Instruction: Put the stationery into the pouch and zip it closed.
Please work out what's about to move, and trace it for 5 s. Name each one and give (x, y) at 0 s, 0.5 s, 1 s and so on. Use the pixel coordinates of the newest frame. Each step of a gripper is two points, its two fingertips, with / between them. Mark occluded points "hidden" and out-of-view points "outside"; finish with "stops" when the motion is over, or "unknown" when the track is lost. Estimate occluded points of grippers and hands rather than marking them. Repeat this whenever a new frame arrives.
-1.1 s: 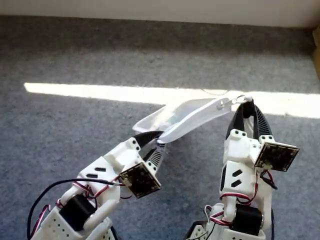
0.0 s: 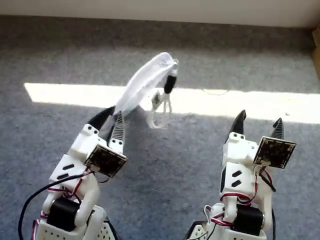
translucent white zipper pouch: (139, 93) (116, 98) (123, 110) (138, 135) stops
green and white glue stick: hidden hidden (127, 104) (138, 120) stops
cream pen: hidden hidden (100, 106) (117, 131) stops
left gripper: (115, 106)/(120, 110) (114, 104)/(120, 109) (122, 112)/(135, 120) (108, 115)/(120, 120) (95, 119)/(100, 121) (97, 128)/(98, 129) (100, 142)/(102, 143) (99, 150)/(101, 152) (92, 153)/(95, 154) (89, 156)/(92, 157) (87, 159)/(91, 159)
right gripper: (245, 110)/(281, 118) (245, 110)/(281, 118) (245, 110)/(281, 118) (242, 112)/(269, 118) (232, 122)/(247, 123) (223, 140)/(238, 141) (216, 160)/(228, 160) (214, 160)/(226, 162) (215, 166)/(226, 169) stops

